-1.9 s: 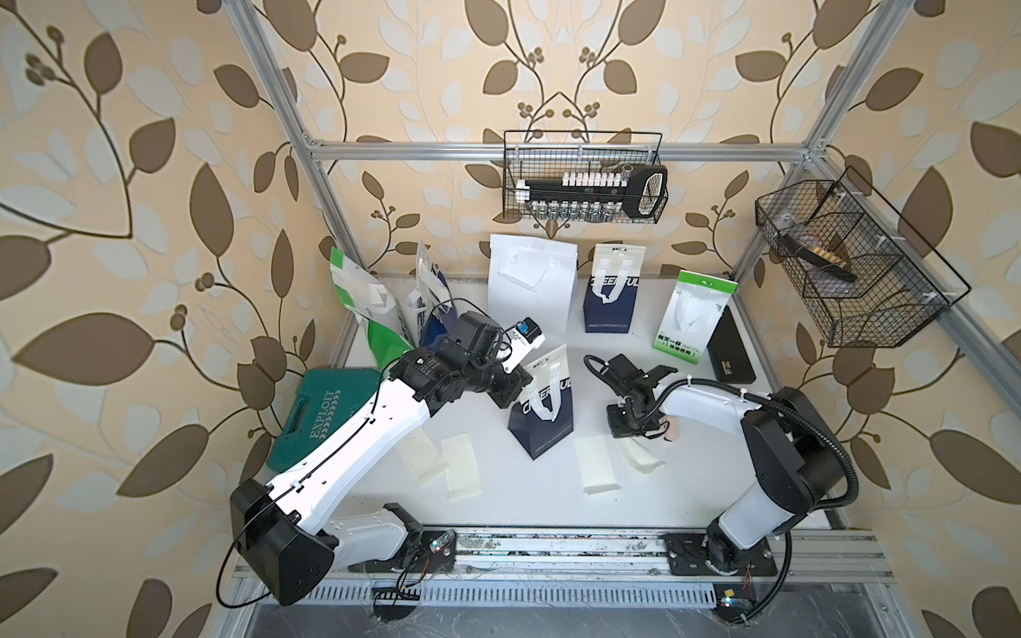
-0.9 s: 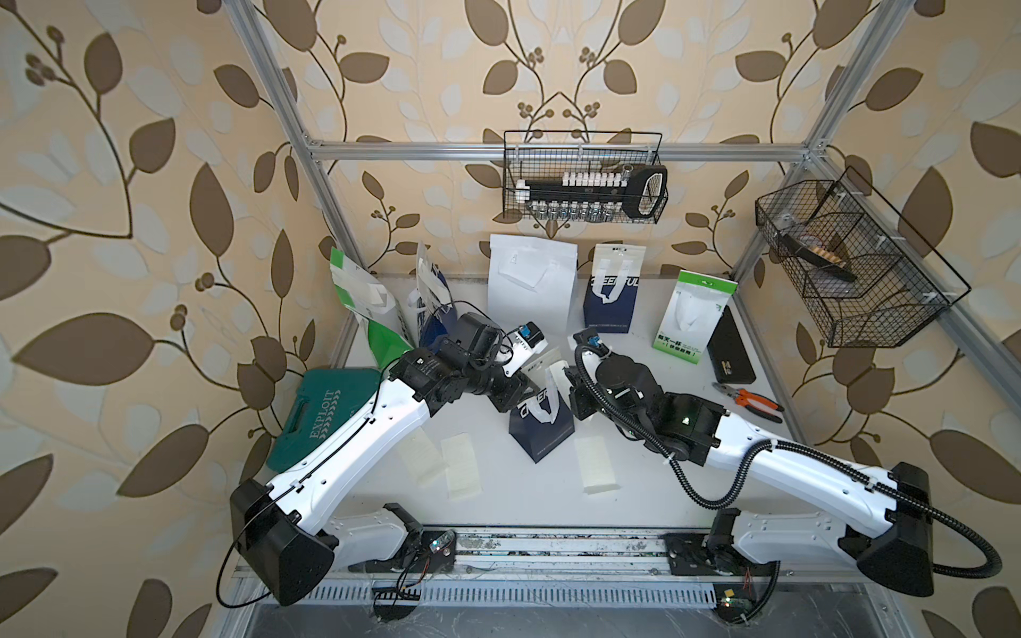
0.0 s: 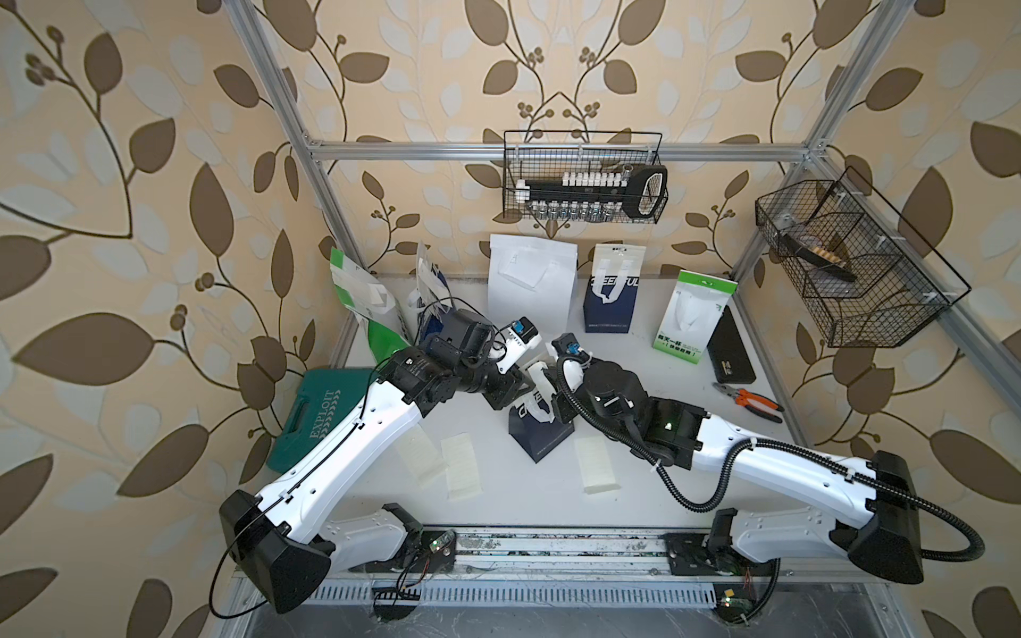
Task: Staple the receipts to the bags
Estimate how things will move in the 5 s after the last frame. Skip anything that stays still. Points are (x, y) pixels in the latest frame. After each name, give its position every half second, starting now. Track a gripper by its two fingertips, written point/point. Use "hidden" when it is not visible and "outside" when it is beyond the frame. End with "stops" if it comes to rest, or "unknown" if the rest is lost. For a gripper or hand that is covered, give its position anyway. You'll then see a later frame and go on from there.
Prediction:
robot's left gripper: (523, 375)/(533, 387) (523, 376)/(532, 387) (525, 378)/(530, 384) (526, 379)/(527, 380) (527, 380)/(528, 381) (531, 383)/(531, 384) (532, 384)/(533, 385) (522, 369)/(523, 370) stops
robot's right gripper: (544, 372)/(546, 371) (540, 376)/(541, 375) (538, 374)/(540, 373) (537, 380)/(557, 367) (554, 377)/(582, 363) (542, 380)/(573, 363) (557, 353)/(589, 344) (635, 360)/(668, 365) (656, 424)/(684, 430) (662, 419)/(679, 422) (666, 416)/(676, 417)

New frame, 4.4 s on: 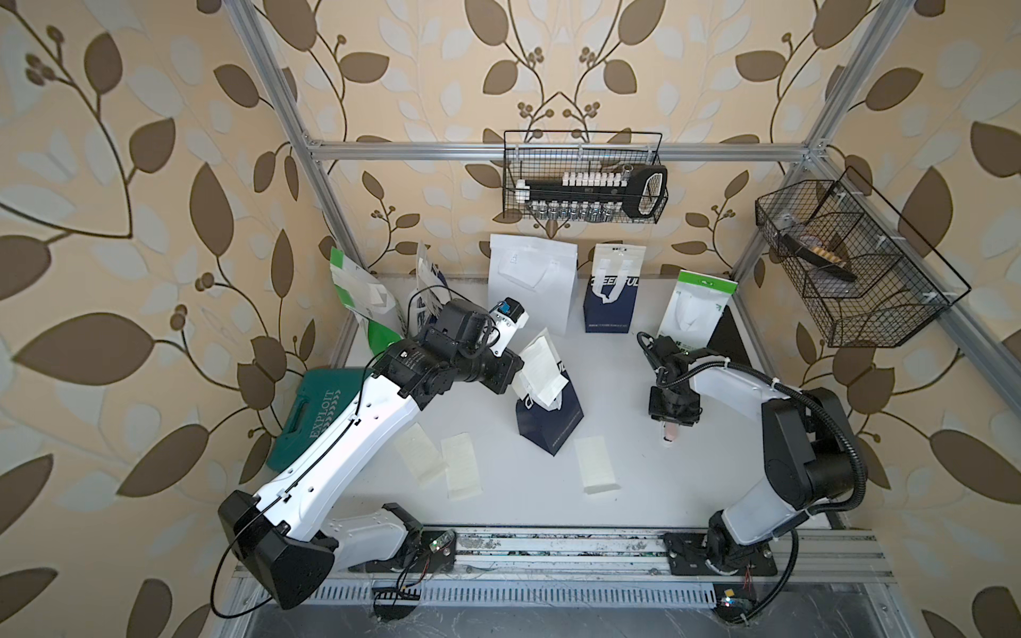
navy and white bag: (547, 397) (549, 398) (551, 396) (559, 392) (568, 394) (567, 395) (567, 396) (564, 397) (555, 395) (547, 397) (556, 404)
small pink stapler: (670, 427) hidden hidden (564, 326) (534, 318) (530, 319) (526, 321) (522, 323) (518, 328) (517, 339) (528, 352)
robot's right gripper: (661, 419)/(679, 422) (667, 421)/(677, 422) (612, 340)/(622, 339) (539, 318)/(547, 315) (526, 314)/(534, 311) (520, 314)/(528, 310) (517, 318)/(526, 315) (516, 315)/(525, 311) (511, 324)/(521, 320) (508, 333)/(518, 329) (527, 364)/(555, 343)

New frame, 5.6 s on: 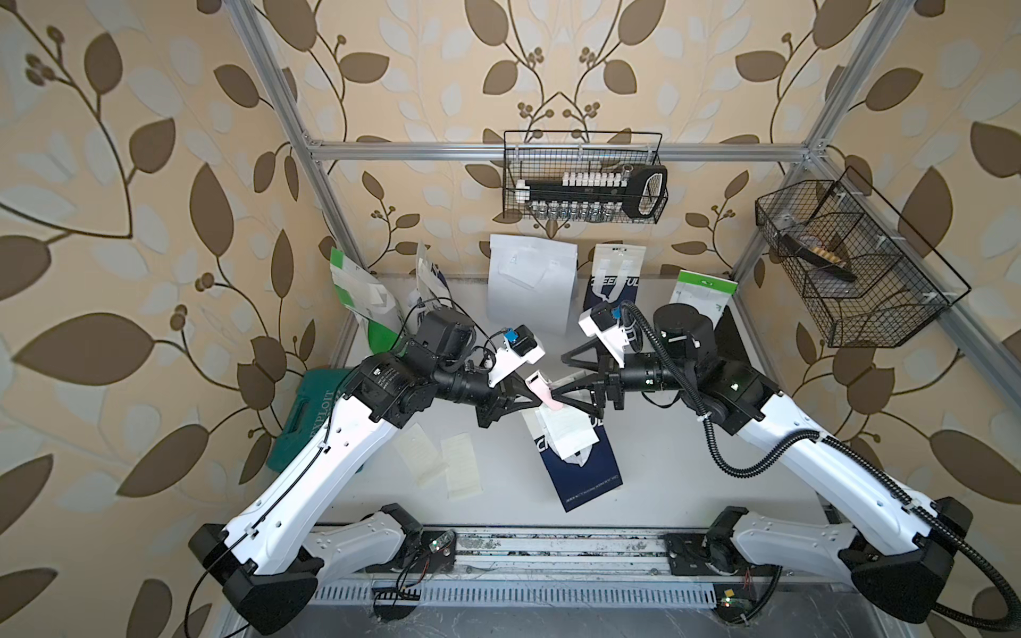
navy and white bag: (574, 445) (574, 445) (577, 446) (580, 444) (577, 423) (574, 412) (571, 404) (554, 386) (527, 361) (501, 335) (478, 332)
paper receipt: (563, 424) (563, 424) (566, 425) (568, 424) (566, 402) (559, 391) (554, 383) (538, 365) (516, 339) (493, 313) (474, 311)
small pink stapler: (541, 389) (541, 389) (542, 387) (546, 385) (547, 370) (543, 355) (541, 339) (567, 332) (610, 333) (653, 333) (653, 336)
robot's left gripper: (539, 400)/(540, 401) (540, 401)/(540, 402) (542, 401)/(542, 402) (541, 398)/(542, 399) (540, 382)/(540, 383) (537, 368)/(537, 368) (536, 367)/(537, 368) (529, 362)/(529, 362) (492, 325)/(493, 325) (471, 302)/(472, 302) (463, 297)/(464, 297)
robot's right gripper: (553, 394)/(562, 361) (557, 405)/(560, 366) (546, 414)/(548, 388) (548, 407)/(549, 393) (571, 370)/(587, 337) (529, 369)/(550, 345) (538, 347)/(546, 340) (584, 307)/(593, 304) (631, 335)/(641, 334) (647, 340)/(657, 339) (649, 345)/(659, 343)

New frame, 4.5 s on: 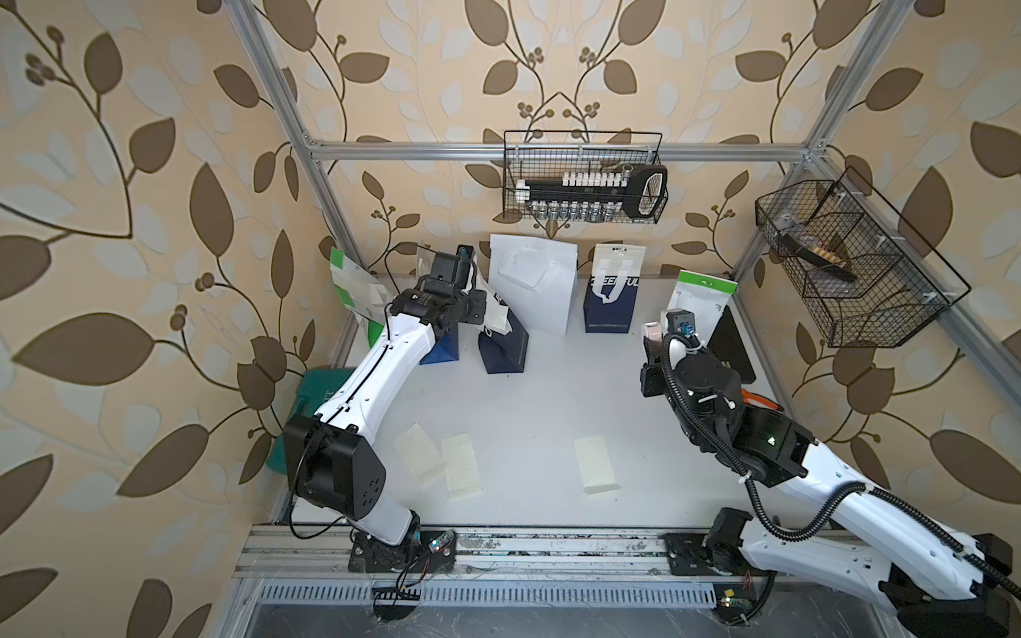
navy and white bag: (501, 335) (478, 332) (472, 330) stops
paper receipt: (493, 313) (474, 311) (466, 308) (462, 303) stops
small pink stapler: (653, 333) (653, 336) (654, 340) (662, 361) (664, 409) stops
robot's left gripper: (471, 302)/(472, 302) (463, 297)/(464, 297) (442, 297)/(481, 303) (446, 279)/(490, 278) (452, 320)/(491, 316) (453, 320)/(492, 317) (455, 322)/(494, 319) (461, 327)/(498, 324) (464, 328)/(500, 325) (464, 328)/(500, 325) (476, 329)/(510, 328)
robot's right gripper: (647, 340)/(657, 339) (649, 345)/(659, 343) (649, 346)/(658, 345) (659, 365)/(667, 366) (660, 410)/(667, 411) (657, 411)/(676, 414) (672, 345)/(704, 354) (714, 267)/(738, 291) (707, 260)/(721, 288) (706, 301)/(710, 310) (727, 310)/(728, 311)

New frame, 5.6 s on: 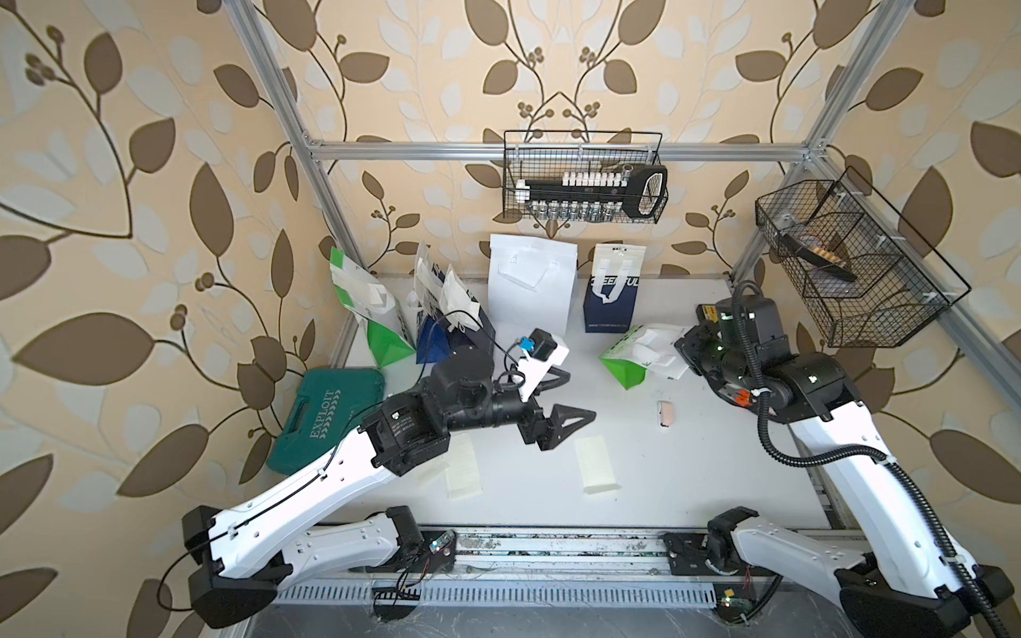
green and white bag: (646, 354) (614, 364) (606, 365) (605, 372) (571, 381) (544, 404) (517, 419) (511, 422) (513, 428) (543, 438) (559, 437)
paper receipt: (597, 464) (597, 464) (597, 464) (597, 464) (597, 464) (597, 464) (597, 464) (593, 464) (595, 459) (601, 429) (605, 420)
robot's left gripper: (570, 378)/(593, 414) (626, 397)/(644, 445) (645, 381)/(656, 408) (645, 384)/(646, 385) (593, 356)/(593, 357) (543, 366)/(544, 367) (515, 384)/(516, 385) (509, 385)/(509, 386) (513, 389)/(514, 390) (539, 396)/(539, 397) (558, 393)/(558, 394)
robot's right gripper: (679, 344)/(680, 345) (646, 354)/(647, 355) (643, 357)/(644, 358) (642, 359)/(644, 361) (650, 324)/(667, 346) (611, 426)/(636, 433) (588, 448)/(611, 443) (584, 449)/(601, 442) (585, 444)/(586, 443) (603, 401)/(605, 400) (605, 395)/(606, 395)

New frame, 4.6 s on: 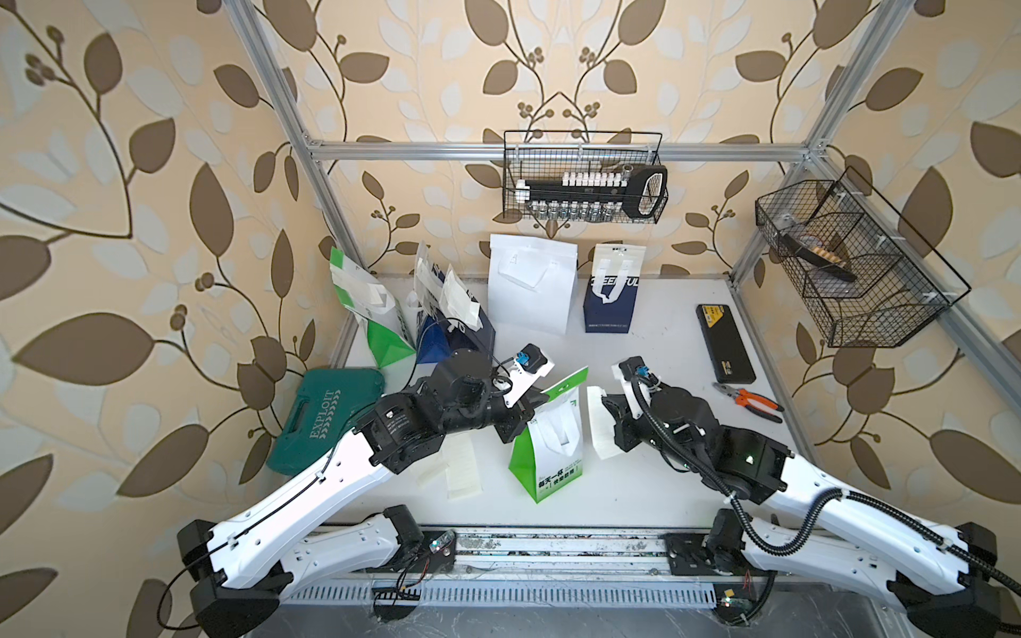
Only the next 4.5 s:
paper receipt: (603, 423) (606, 420) (609, 428) (600, 445) (586, 455) (567, 450) (561, 446) stops
robot's left gripper: (545, 396)/(546, 396) (558, 393)/(558, 394) (548, 391)/(559, 407) (546, 392)/(559, 413) (538, 394)/(551, 416) (534, 400)/(546, 420) stops
robot's right gripper: (602, 400)/(604, 399) (608, 395)/(609, 394) (607, 403)/(609, 402) (603, 423)/(605, 422) (578, 434)/(579, 432) (558, 426)/(559, 425) (554, 420)/(555, 419) stops

